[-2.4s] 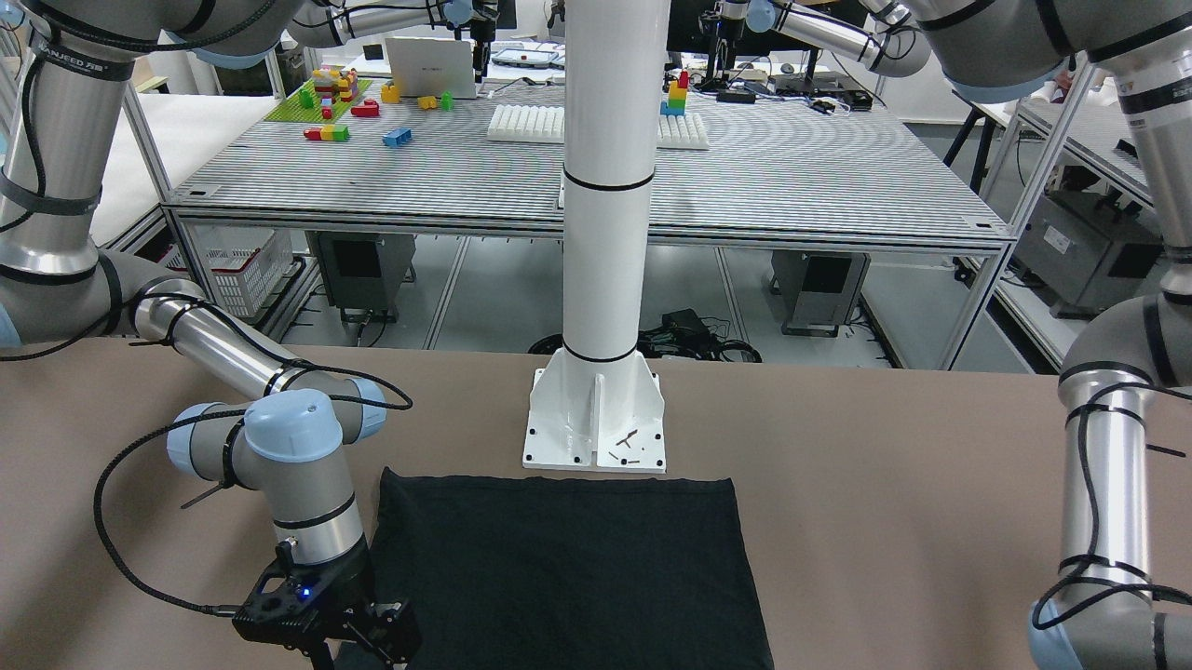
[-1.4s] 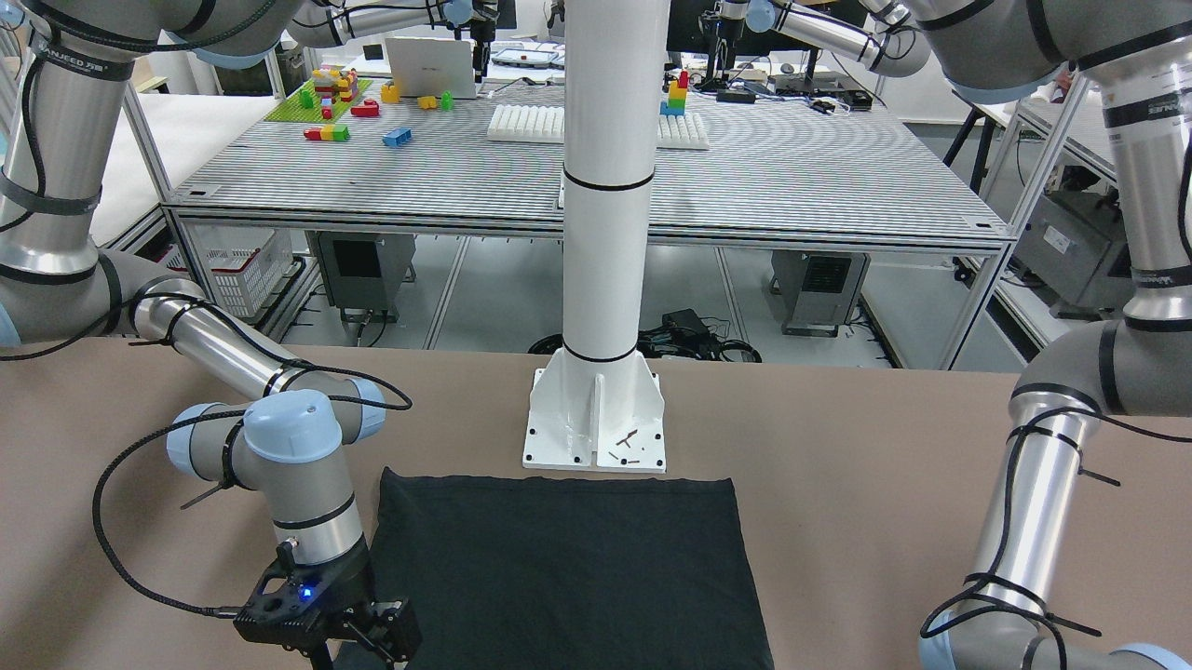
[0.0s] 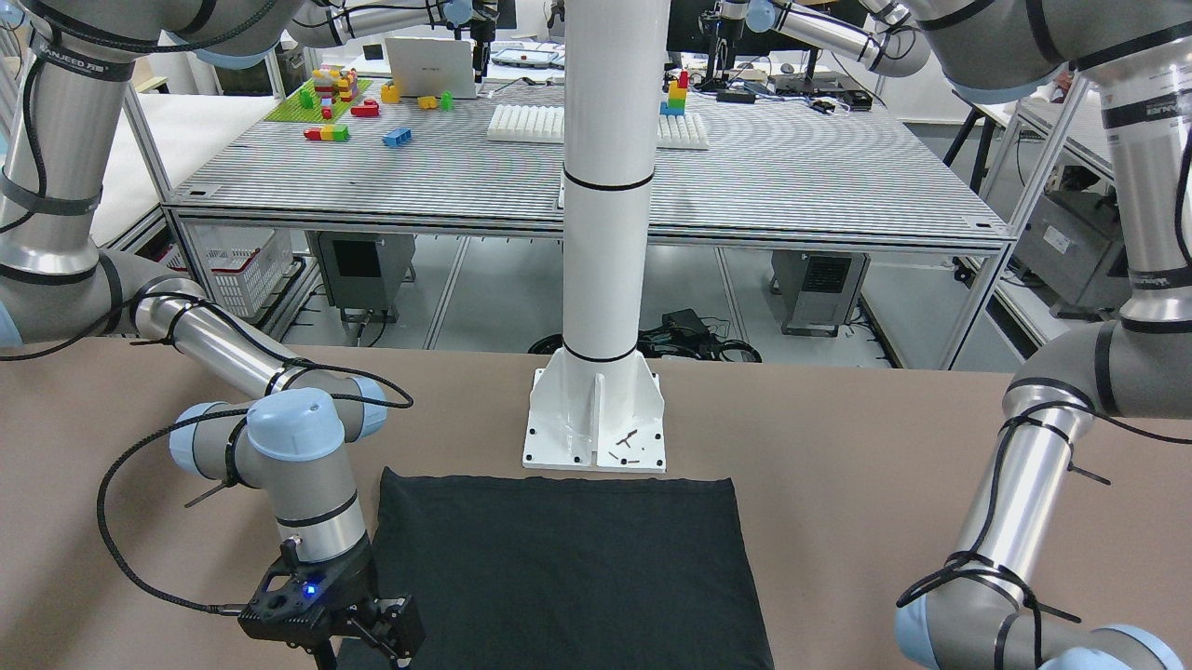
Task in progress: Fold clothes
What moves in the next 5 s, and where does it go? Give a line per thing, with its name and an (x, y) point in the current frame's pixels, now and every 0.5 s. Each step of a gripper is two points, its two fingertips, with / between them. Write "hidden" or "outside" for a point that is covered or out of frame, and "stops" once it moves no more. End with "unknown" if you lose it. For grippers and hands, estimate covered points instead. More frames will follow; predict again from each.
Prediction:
left gripper: (328, 668)/(399, 668) (329, 668)/(399, 668) (330, 668)/(400, 668) (341, 667)/(413, 668) (354, 633)/(420, 639) (368, 557)/(417, 573) (373, 519)/(414, 540) (376, 500)/(412, 516) (382, 469)/(410, 479) (384, 464)/(405, 470) (385, 470)/(398, 474)
right gripper: outside outside outside outside outside (683, 603)/(749, 612) (683, 603)/(749, 612) (681, 593)/(745, 602) (676, 575)/(739, 584) stops

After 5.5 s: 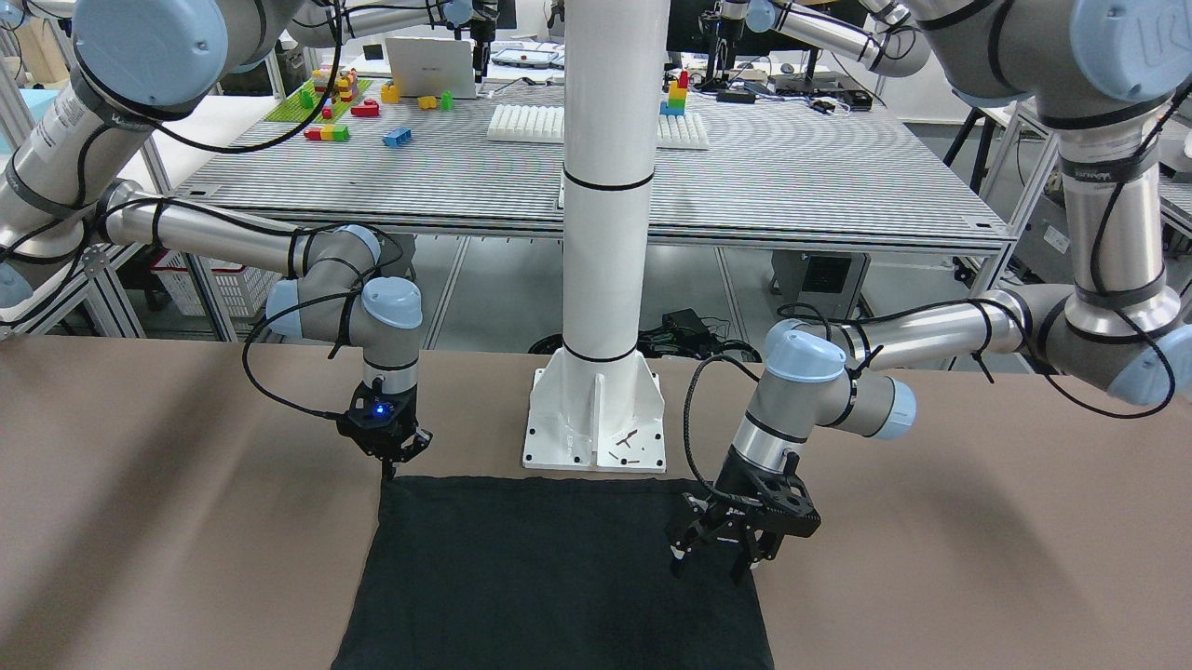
left gripper: (385, 476)/(391, 478) (390, 472)/(396, 472) (395, 467)/(400, 467) (395, 467)/(400, 467) (395, 467)/(400, 467) (396, 465)/(401, 465) (398, 454)/(405, 454) stops
right gripper: (674, 569)/(736, 579) (692, 526)/(739, 535) (708, 488)/(741, 495) (712, 487)/(736, 491) (716, 486)/(730, 488) (721, 482)/(729, 482) (730, 466)/(737, 467) (731, 463)/(746, 465) (723, 477)/(748, 479) (725, 478)/(742, 480) (726, 480)/(735, 482)

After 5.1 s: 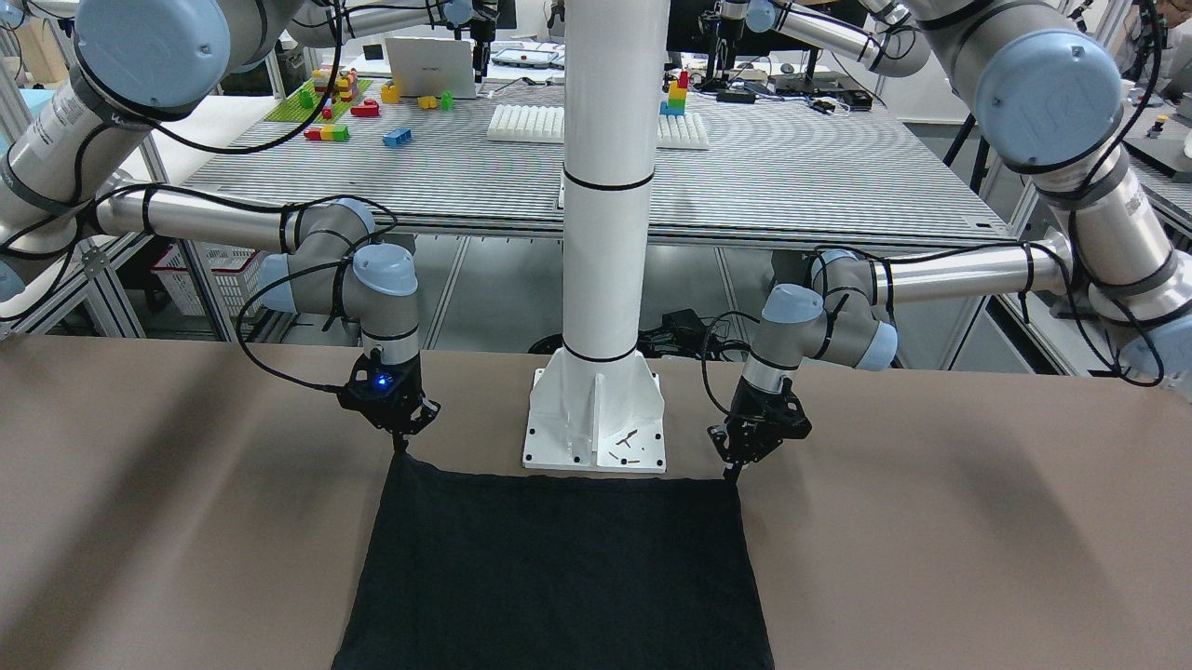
black garment: (557, 575) (557, 571) (557, 567) (542, 598) (519, 649) (492, 659) (466, 666) hidden hidden hidden hidden
left gripper: (397, 452)/(404, 452) (399, 448)/(407, 448) (401, 444)/(409, 444) (346, 526)/(355, 526) (255, 659)/(268, 659) outside outside outside outside outside outside
right gripper: (726, 480)/(734, 482) (722, 464)/(730, 466) (719, 447)/(726, 449) (749, 525)/(758, 527) (801, 661)/(812, 662) outside outside outside outside outside outside

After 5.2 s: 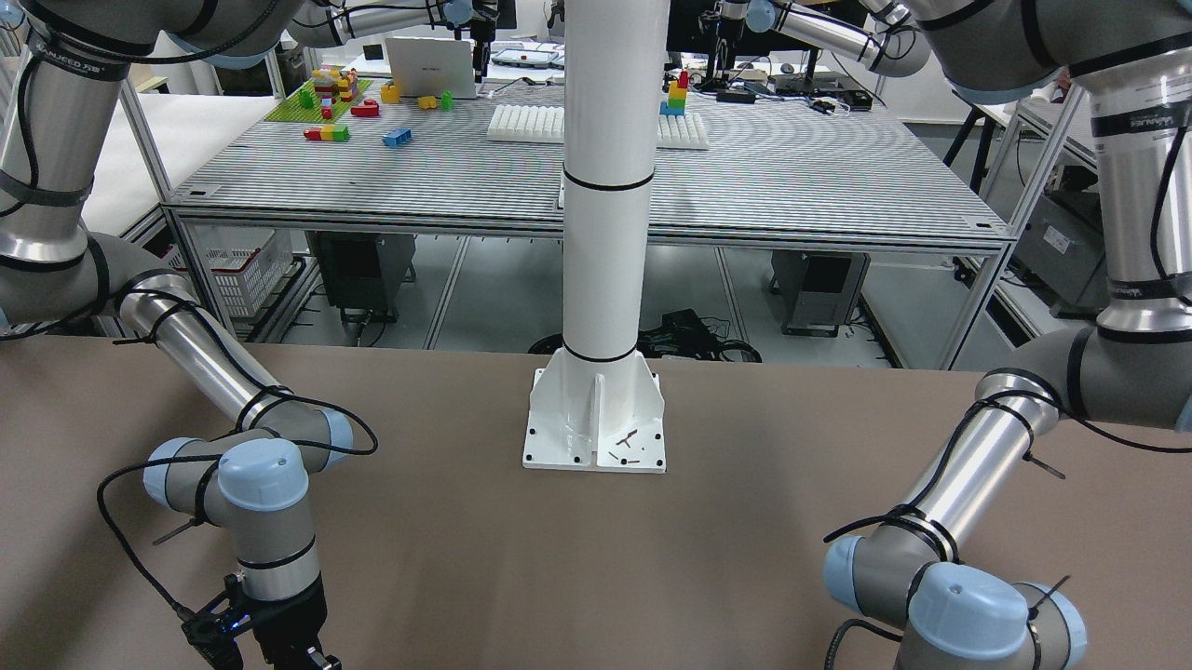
black garment: hidden hidden (438, 642) (474, 599) (488, 582) (488, 582) (488, 582) (491, 584) (498, 585) stops
left gripper: outside outside (356, 590)/(365, 586) (430, 466)/(438, 462) (459, 431)/(468, 423) (461, 449)/(471, 435) (463, 467)/(474, 447) (463, 476)/(473, 454) (461, 477)/(470, 456) stops

